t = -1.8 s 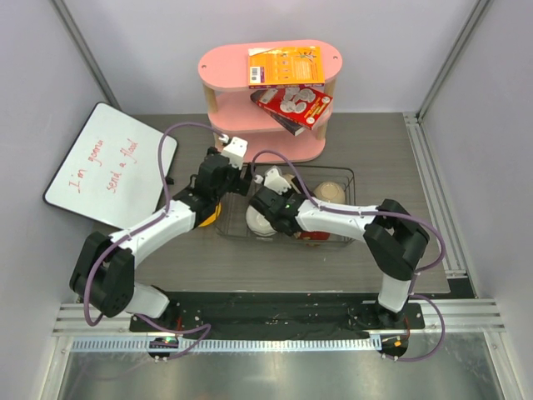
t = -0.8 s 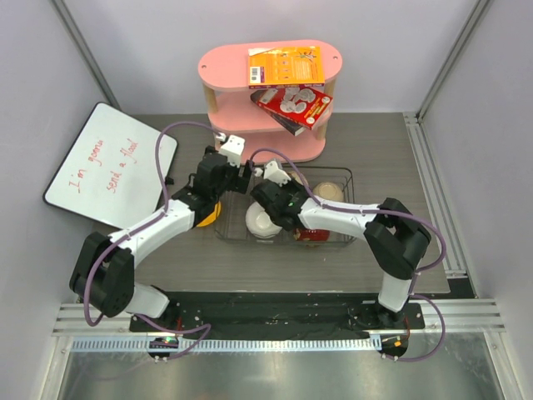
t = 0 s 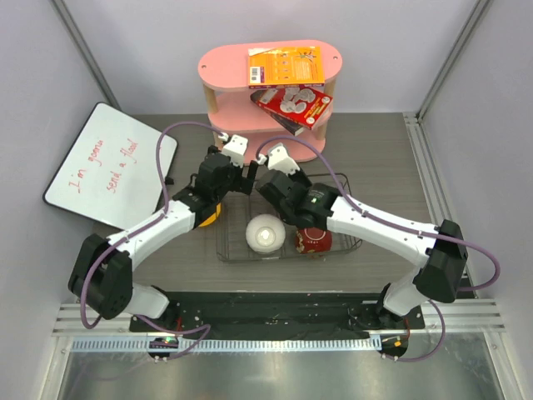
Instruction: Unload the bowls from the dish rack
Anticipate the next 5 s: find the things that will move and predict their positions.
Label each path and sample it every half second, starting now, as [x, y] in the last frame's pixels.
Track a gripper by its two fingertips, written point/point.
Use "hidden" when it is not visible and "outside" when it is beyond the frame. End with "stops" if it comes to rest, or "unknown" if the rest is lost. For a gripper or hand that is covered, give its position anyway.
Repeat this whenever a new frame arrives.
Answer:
wire dish rack: [288, 217] [287, 217] [289, 217] [297, 216] stops
white bowl: hidden [211, 205] [198, 199] [201, 191] [198, 198] [198, 202] [199, 204] hidden [199, 204] stops
robot's left gripper: [225, 164]/[251, 174] [170, 152]/[201, 146] [124, 186]/[149, 169] [131, 199]/[155, 184] [137, 201]/[160, 187] [145, 202]/[168, 189] [152, 204]/[175, 192] [211, 199]/[235, 201] [241, 207]/[266, 214] [254, 212]/[277, 218] [264, 215]/[282, 220]
robot's right gripper: [306, 180]/[307, 180] [234, 193]/[235, 192] [205, 190]/[205, 190] [221, 185]/[221, 185] [217, 198]/[218, 198] [212, 201]/[221, 199] [217, 182]/[233, 179] [279, 209]/[304, 205] [289, 229]/[313, 227] stops

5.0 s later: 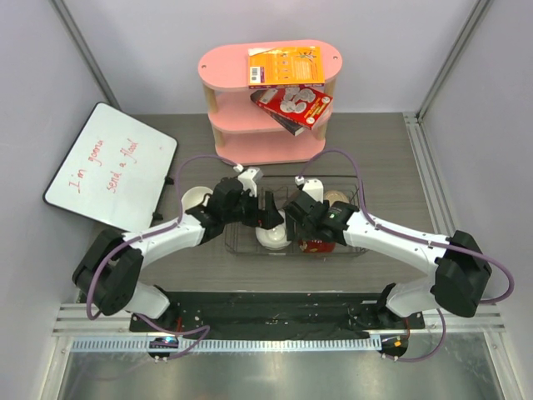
white ribbed bowl: [274, 230] [274, 230] [277, 230] [279, 230] [276, 231] [273, 230] [261, 220] [238, 216] [210, 203] [201, 198] [204, 198]
robot's left gripper: [262, 215]/[283, 220] [260, 217]/[275, 221] [260, 228]/[279, 233] [266, 228]/[282, 233] [261, 229]/[277, 234] [259, 228]/[274, 234] [248, 205]/[267, 213] [226, 203]/[247, 211] [201, 178]/[226, 186] [179, 175]/[204, 183] [178, 177]/[199, 187]
robot's right gripper: [292, 233]/[315, 231] [292, 232]/[315, 230] [293, 233]/[316, 231] [296, 235]/[319, 232] [296, 234]/[319, 232] [295, 231]/[318, 230] [300, 218]/[324, 218] stops

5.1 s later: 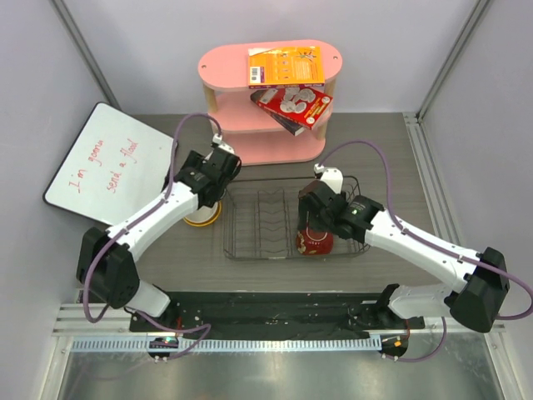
white ribbed bowl: [204, 198] hidden hidden hidden hidden [197, 202] stops
robot's left gripper: [178, 178]/[199, 188] [187, 186]/[205, 198] [193, 189]/[211, 201] [194, 186]/[215, 202] [194, 184]/[219, 199] [179, 187]/[208, 194] [192, 198]/[215, 202] [201, 203]/[209, 205] [203, 208]/[204, 208] [210, 210]/[212, 211] [213, 207]/[219, 209]

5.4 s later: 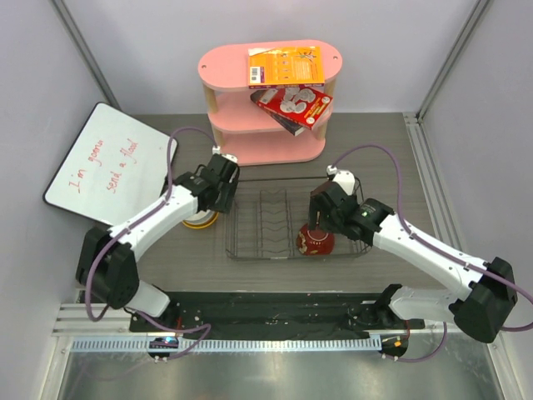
wire dish rack: [297, 217] [297, 217] [297, 217] [297, 217] [297, 217] [299, 215] [302, 212] [309, 220] [311, 224] stops
red patterned bowl: [316, 239] [316, 239] [316, 238] [316, 238] [316, 238] [316, 237] [319, 234] [324, 239] [329, 243] stops
beige bowl: hidden [331, 208] [331, 208] [331, 208] [331, 208] [331, 208] [335, 207] [339, 211] [341, 213] hidden [343, 213]
robot's left gripper: [206, 202]/[223, 207] [236, 190]/[254, 196] [292, 216]/[308, 227] [301, 218]/[320, 226] [296, 206]/[315, 210] [304, 205]/[322, 208] [309, 199]/[326, 200] [311, 206]/[332, 208] [316, 217]/[340, 221] [324, 220]/[349, 223] [328, 214]/[352, 215]
robot's right gripper: [312, 221]/[336, 223] [315, 210]/[339, 213] [324, 224]/[348, 229] [330, 222]/[353, 229] [333, 221]/[355, 227] [342, 213]/[364, 218] [342, 197]/[363, 200] [343, 196]/[361, 200] [341, 198]/[359, 202] [347, 196]/[366, 201] [349, 188]/[371, 195]

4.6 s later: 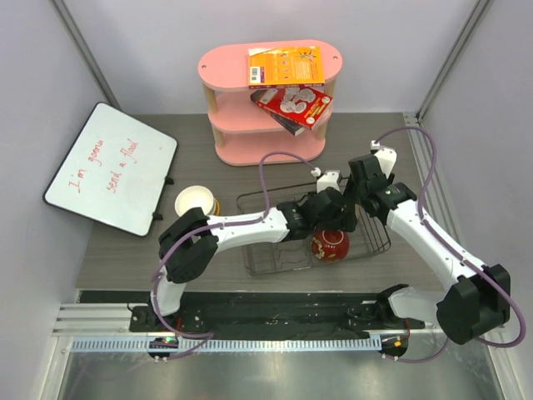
wire dish rack: [311, 226] [311, 226] [307, 222] [305, 220] [304, 219] [303, 218] [301, 216] [298, 215] [296, 213] stops
red patterned bowl: [330, 244] [330, 244] [327, 239] [324, 236] [321, 233] [319, 231] [316, 229] [314, 228] [311, 228] stops
beige bowl: hidden [343, 213] [339, 207] [336, 203] [333, 200] [331, 198] [330, 198] stops
robot's left gripper: [330, 217]/[354, 219] [326, 215]/[349, 216] [316, 215]/[337, 212] [310, 210]/[330, 205] [309, 209]/[329, 207] [310, 196]/[330, 192] [310, 196]/[331, 192] [307, 198]/[328, 192] [308, 195]/[329, 189] [310, 195]/[331, 188] [313, 199]/[332, 194]
robot's right gripper: [352, 191]/[371, 197] [347, 190]/[370, 196] [346, 196]/[369, 201] [342, 202]/[365, 207] [344, 197]/[366, 203] [347, 196]/[370, 201] [347, 199]/[369, 204] [344, 193]/[367, 198] [346, 207]/[364, 209] stops

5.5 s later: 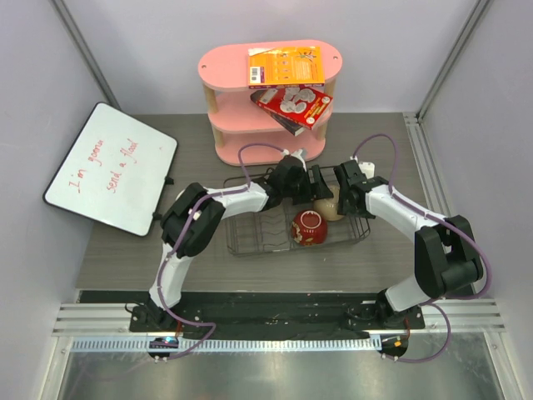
robot's left gripper: [315, 202]/[333, 198] [316, 204]/[331, 201] [325, 213]/[326, 213] [309, 207]/[326, 206] [306, 208]/[323, 204] [301, 202]/[318, 197] [306, 202]/[320, 195] [307, 203]/[322, 195] [312, 201]/[324, 193] stops
robot's right gripper: [347, 213]/[365, 215] [346, 214]/[366, 216] [335, 185]/[359, 190] [338, 190]/[358, 194] [350, 193]/[354, 194] [343, 183]/[363, 186] [332, 189]/[354, 190] [331, 186]/[350, 188] [332, 183]/[352, 186] stops

